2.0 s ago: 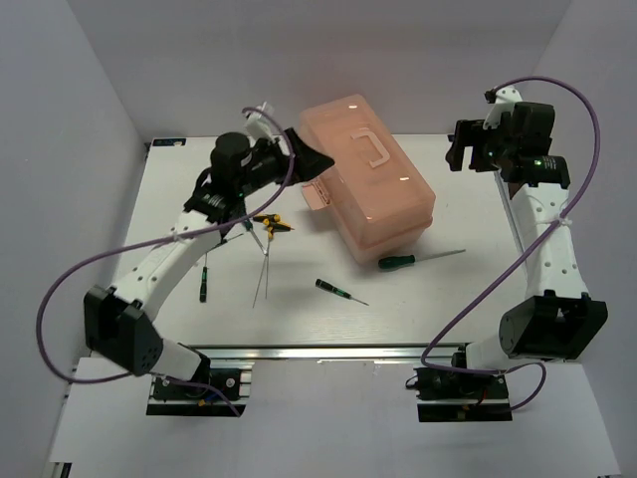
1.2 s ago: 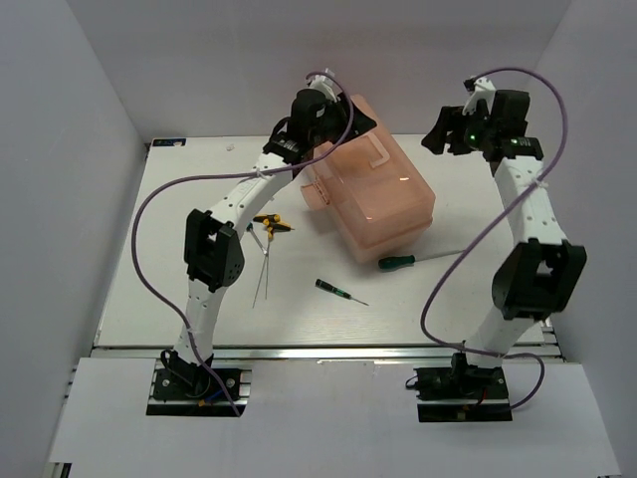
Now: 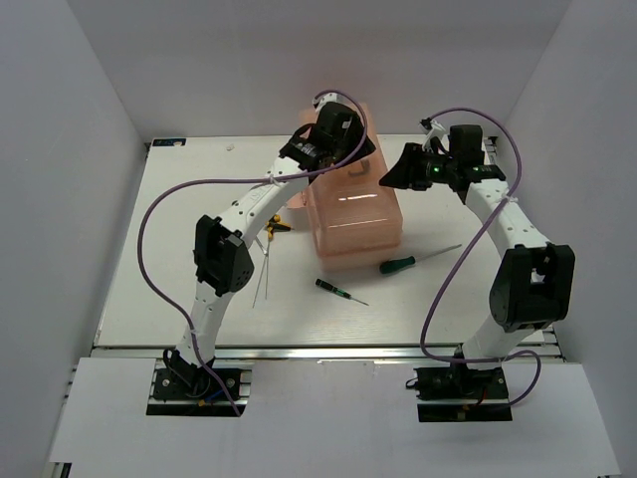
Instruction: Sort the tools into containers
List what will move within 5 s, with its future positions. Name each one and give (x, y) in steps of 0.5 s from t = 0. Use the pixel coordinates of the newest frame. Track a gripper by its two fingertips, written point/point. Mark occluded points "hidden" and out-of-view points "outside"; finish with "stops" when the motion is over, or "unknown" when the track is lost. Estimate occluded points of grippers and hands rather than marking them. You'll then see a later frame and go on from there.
robot's left gripper: (353, 155)/(371, 147) (357, 163)/(374, 155) (364, 161)/(374, 155) (368, 157)/(377, 152) (370, 155)/(376, 150) (369, 152)/(374, 147) (362, 150)/(373, 142) (357, 154)/(373, 145) stops
robot's right gripper: (379, 183)/(390, 183) (373, 187)/(386, 186) (374, 192)/(390, 191) (383, 177)/(401, 176) (375, 161)/(390, 162) (371, 154)/(383, 155) (361, 155)/(376, 155) (373, 165)/(391, 162) (374, 180)/(385, 178) (373, 181)/(383, 179) (370, 186)/(384, 183)

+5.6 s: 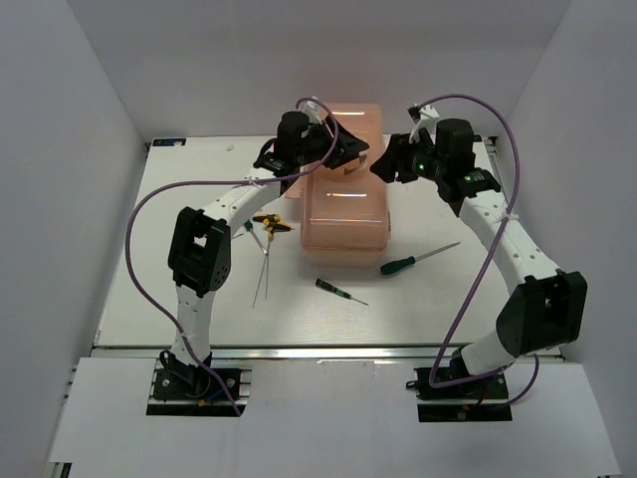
pink cantilever toolbox: (344, 185) (344, 185) (344, 185) (347, 185) (357, 183) (367, 182) (372, 181) (376, 176) (384, 167) (383, 172) (382, 177)
robot's left gripper: (360, 154)/(368, 147) (360, 154)/(368, 146) (353, 152)/(364, 141) (284, 162)/(300, 151) (274, 209)/(291, 197) (289, 183)/(305, 172) (304, 168)/(313, 162) (308, 170)/(311, 168) (293, 167)/(295, 166) (287, 166)/(289, 164) (287, 166)/(291, 163)
robot's right gripper: (371, 167)/(385, 164) (358, 161)/(369, 160) (356, 159)/(361, 160) (357, 155)/(360, 155) (383, 134)/(385, 134) (399, 133)/(400, 133) (397, 134)/(398, 134) (422, 127)/(423, 127) (447, 131)/(448, 132) (454, 137)/(460, 142) (472, 138)/(485, 134)

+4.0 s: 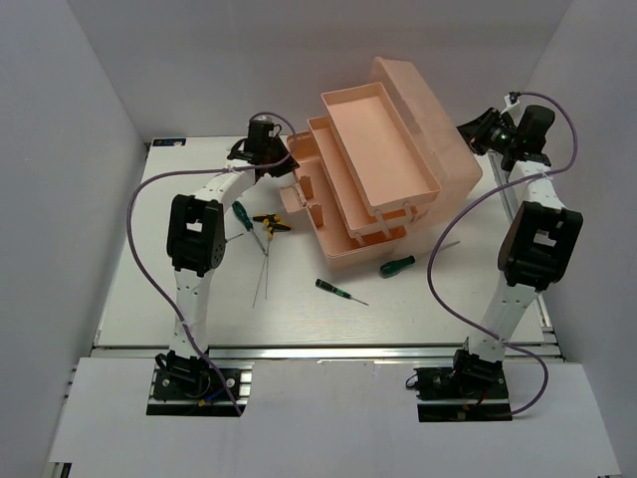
long green-handled screwdriver: (416, 260) (416, 260) (416, 260) (416, 260) (416, 260) hidden hidden hidden (366, 220) (362, 168) (371, 173)
robot's left gripper: (293, 167)/(295, 166) (287, 166)/(289, 164) (287, 166)/(291, 163) (275, 140)/(292, 130) (229, 186)/(252, 176) (220, 234)/(242, 221) (222, 235)/(244, 221) (224, 220)/(246, 206) (211, 212)/(232, 199) (216, 206)/(238, 195) (222, 207)/(240, 197)
robot's right gripper: (447, 131)/(448, 132) (454, 136)/(460, 142) (472, 138)/(485, 134) (429, 244)/(429, 215) (403, 277)/(393, 250) (395, 279)/(386, 258) (395, 276)/(392, 267) (388, 277)/(384, 266) (323, 186)/(326, 176) (354, 131)/(363, 128) (351, 147)/(368, 142)

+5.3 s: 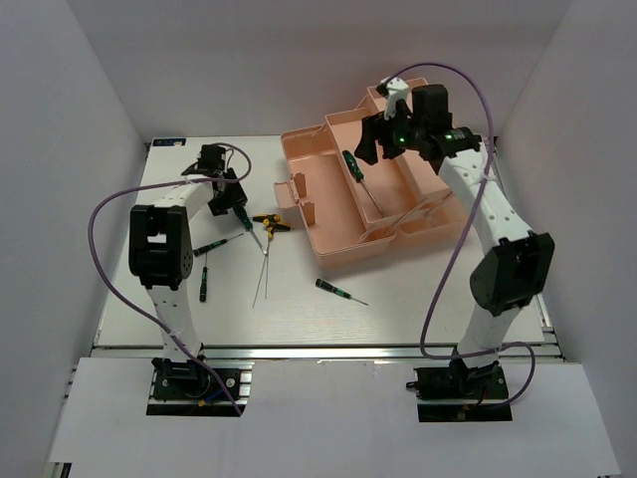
medium green-handled screwdriver: (248, 226) (249, 227) (247, 229) (270, 166) (316, 166) (362, 168) (395, 169) (395, 169) (395, 169) (395, 169) hidden
small black-green precision screwdriver: (339, 292) (339, 292) (339, 292) (339, 292) (339, 292) (339, 292) (339, 292) (339, 292) (335, 290) (329, 254) (333, 185)
robot's left gripper: (227, 211)/(243, 204) (236, 219)/(251, 213) (233, 216)/(243, 212) (251, 146)/(260, 141) (361, 138)/(369, 133) (355, 136)/(368, 127) (221, 187)/(237, 177) (204, 271)/(224, 255) (194, 282)/(215, 267) (199, 288)/(222, 275) (199, 288)/(223, 278)
robot's right gripper: (356, 152)/(377, 141) (372, 146)/(394, 135) (378, 155)/(401, 142) (405, 164)/(405, 164) (406, 174)/(407, 172) (384, 217)/(390, 194) (345, 308)/(342, 288) (338, 302)/(340, 284) (332, 290)/(332, 290) (300, 244)/(300, 242) (330, 187)/(337, 183)

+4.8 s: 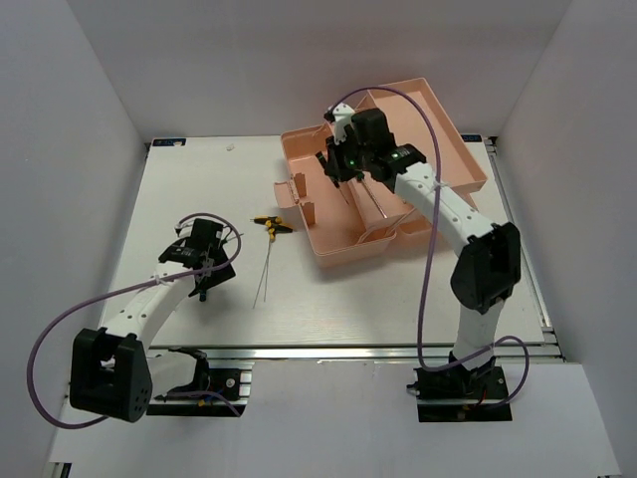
small black-green precision screwdriver: (331, 175) (336, 206) (336, 225) (335, 227) stops
small black-green precision screwdriver: (204, 278) (202, 278) (204, 275) (250, 234) (297, 193) (335, 199) (349, 201) stops
small black-green precision screwdriver: (216, 244) (216, 244) (216, 241) (216, 239) (216, 236) (216, 237) (216, 238) (216, 238) (213, 244) (219, 225) (306, 189)
robot's left gripper: (200, 288)/(224, 277) (195, 288)/(217, 280) (203, 278)/(206, 276) (218, 270)/(221, 269) (288, 188)/(290, 187) (315, 186)/(326, 178) (226, 219)/(236, 199) (216, 251)/(222, 228) (205, 248)/(206, 241) (209, 233)/(210, 231) (304, 160)/(306, 159)
robot's right gripper: (325, 171)/(326, 170) (327, 192)/(344, 184) (345, 171)/(361, 164) (355, 175)/(359, 173) (357, 177)/(358, 176) (358, 186)/(362, 181) (357, 194)/(362, 187) (358, 196)/(364, 189) (360, 196)/(365, 189) stops

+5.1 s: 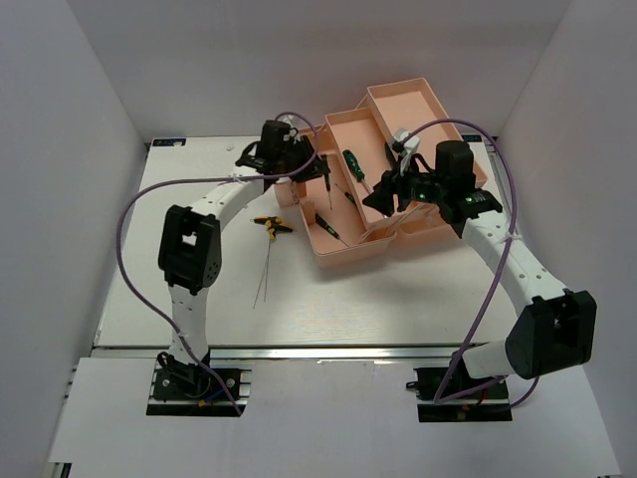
small black-green precision screwdriver: (327, 181) (348, 201) hidden hidden hidden hidden hidden (327, 219) stops
yellow-black T-handle hex key: (271, 254) (271, 254) (271, 254) (271, 254) (271, 254) (271, 254) (267, 253) (291, 214) (327, 175) (392, 130) (432, 105)
robot's left gripper: (320, 173)/(327, 169) (302, 165)/(302, 165) (228, 238)/(244, 229) (202, 247)/(219, 235) (193, 257)/(213, 244) (193, 257)/(213, 244) (204, 261)/(222, 248) (223, 252)/(240, 240) (243, 239)/(260, 230) (246, 236)/(263, 228) (249, 235)/(267, 228)
robot's right gripper: (363, 199)/(372, 188) (335, 221)/(340, 212) (275, 239)/(285, 234) (269, 245)/(279, 243) (268, 237)/(276, 236) (269, 232)/(272, 232) (264, 229)/(266, 228) (260, 204)/(263, 203) (323, 157)/(325, 156) (415, 76)/(418, 76) (420, 95)/(423, 94)

